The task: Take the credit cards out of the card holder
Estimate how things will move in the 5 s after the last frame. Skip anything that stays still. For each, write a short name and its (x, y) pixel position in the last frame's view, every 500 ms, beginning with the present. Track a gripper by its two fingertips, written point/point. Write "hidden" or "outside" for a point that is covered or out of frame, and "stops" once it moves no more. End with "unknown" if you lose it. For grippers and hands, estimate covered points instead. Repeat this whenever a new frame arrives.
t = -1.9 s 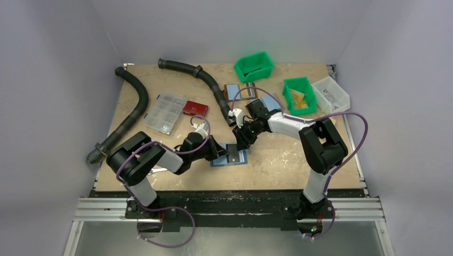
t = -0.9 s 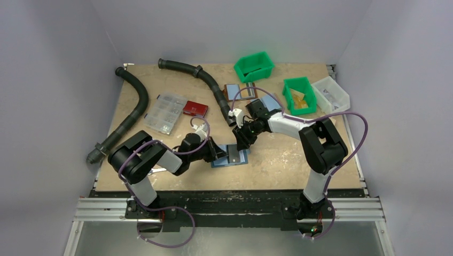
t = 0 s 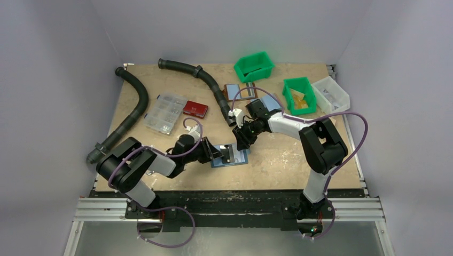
black credit card: (227, 153) (227, 153) (223, 151) (219, 149) (217, 148) (225, 152) (232, 157) (240, 149) (251, 132) (256, 88) (256, 55)
robot's left gripper: (221, 156)/(223, 155) (223, 155)/(225, 154) (223, 155)/(223, 155) (212, 152)/(212, 152) (213, 150)/(213, 150) (223, 157)/(223, 157) (230, 159)/(230, 159) (232, 159)/(232, 159) (213, 134)/(227, 137) (200, 136)/(216, 138) (196, 137)/(213, 138)
robot's right gripper: (238, 149)/(241, 145) (238, 149)/(241, 145) (238, 149)/(241, 145) (242, 151)/(244, 144) (244, 153)/(245, 143) (243, 154)/(243, 143) (242, 155)/(241, 145) (238, 156)/(238, 155) (249, 140)/(249, 140) (261, 85)/(261, 85) (259, 57)/(259, 57)

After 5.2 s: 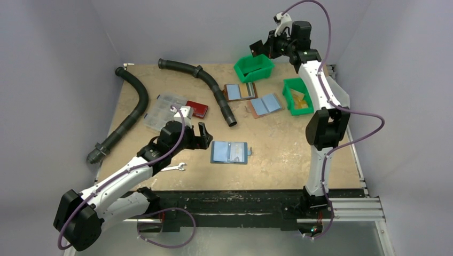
black credit card: (257, 48) (256, 51) (254, 52) (251, 59) (248, 65) (248, 69) (251, 71) stops
robot's left gripper: (195, 135)/(212, 137) (194, 135)/(212, 137) (194, 136)/(212, 137) (195, 136)/(212, 137) (194, 136)/(212, 137) (194, 136)/(212, 137) (197, 136)/(213, 136) (206, 145)/(220, 143) (216, 151)/(230, 152) (225, 153)/(239, 155) (234, 154)/(245, 156)
robot's right gripper: (260, 49)/(260, 49) (258, 52)/(258, 52) (256, 52)/(256, 52) (251, 59)/(251, 59) (250, 64)/(251, 63) (255, 59)/(261, 57) (253, 66)/(262, 61) (254, 101)/(263, 89) (263, 118)/(271, 106) (266, 118)/(274, 107) (266, 120)/(273, 109)

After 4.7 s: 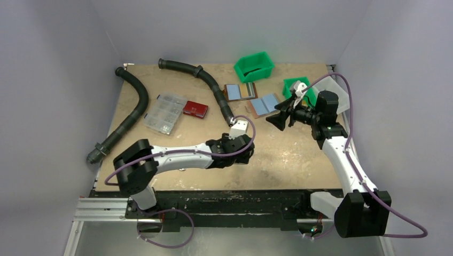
blue card holder: (229, 153) (229, 153) (229, 153) (229, 152) (229, 152) (229, 152) (229, 152) (229, 152) (229, 150) (218, 151) (217, 152)
robot's left gripper: (233, 151)/(246, 154) (236, 154)/(247, 157) (234, 154)/(245, 156) (234, 154)/(246, 157) (233, 154)/(246, 157) (233, 154)/(245, 157) (232, 155)/(243, 158) (232, 155)/(243, 158) (235, 153)/(242, 155) (223, 153)/(228, 154) (222, 153)/(224, 153)
robot's right gripper: (266, 118)/(274, 107) (265, 121)/(273, 111) (265, 122)/(272, 113) (265, 123)/(272, 113) (265, 123)/(272, 114) (265, 123)/(272, 114) (265, 123)/(272, 114) (265, 123)/(272, 114) (265, 123)/(272, 114) (265, 123)/(272, 114) (253, 132)/(257, 122)

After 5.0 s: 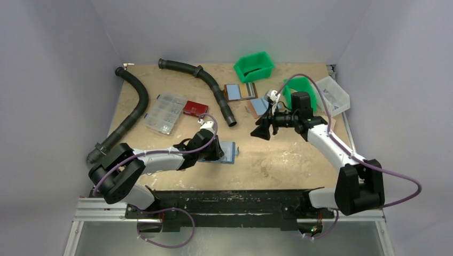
robot's left gripper: (222, 154)/(224, 154) (222, 154)/(222, 154) (220, 151)/(224, 151) (222, 152)/(225, 152) (225, 150)/(225, 150) (225, 151)/(225, 151) (226, 150)/(226, 150) (226, 150)/(226, 150) (226, 151)/(226, 151) (225, 152)/(229, 152) (223, 155)/(234, 155)
robot's right gripper: (251, 134)/(255, 124) (245, 141)/(249, 131) (244, 141)/(247, 132) (242, 143)/(246, 133) (242, 144)/(245, 134) (234, 147)/(239, 141) (231, 145)/(237, 143) (231, 145)/(238, 143) (232, 146)/(237, 145) (231, 145)/(234, 145) (231, 146)/(233, 145)

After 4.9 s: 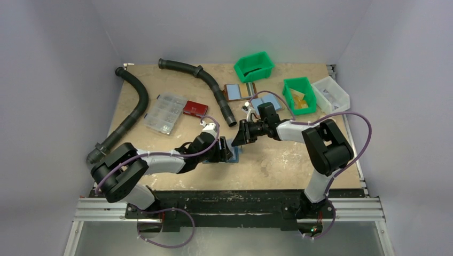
robot's left gripper: (223, 155)/(232, 155) (223, 155)/(235, 156) (224, 156)/(233, 156) (223, 156)/(228, 156) (217, 156)/(224, 156) (214, 155)/(221, 154) (213, 152)/(219, 152) (213, 148)/(217, 148) (215, 147)/(215, 147) (218, 150)/(218, 150) (220, 146)/(220, 146)

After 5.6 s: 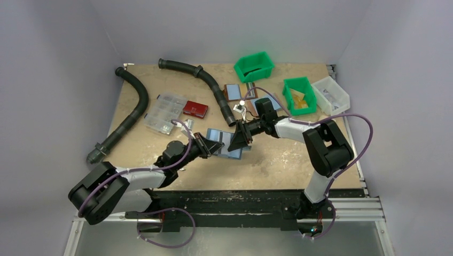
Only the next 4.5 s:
blue card holder: (224, 144) (225, 143) (219, 147) (212, 156) stops
silver card with black stripe: (226, 142) (226, 142) (228, 143) (233, 140) (259, 119) (291, 98) (304, 92) (310, 91) (321, 83) (327, 81)
robot's left gripper: (224, 144)/(224, 144) (222, 144)/(223, 144) (216, 143)/(216, 143) (210, 151)/(210, 151) (205, 146)/(216, 144) (210, 117)/(226, 119) (195, 120)/(213, 124) (187, 122)/(205, 127) stops
robot's right gripper: (228, 150)/(228, 149) (229, 149)/(229, 149) (230, 149)/(230, 149) (236, 146)/(236, 146) (260, 124)/(260, 124) (292, 105)/(292, 105) (305, 100)/(305, 100) (312, 100)/(312, 100) (324, 90)/(324, 90) (330, 90)/(330, 90)

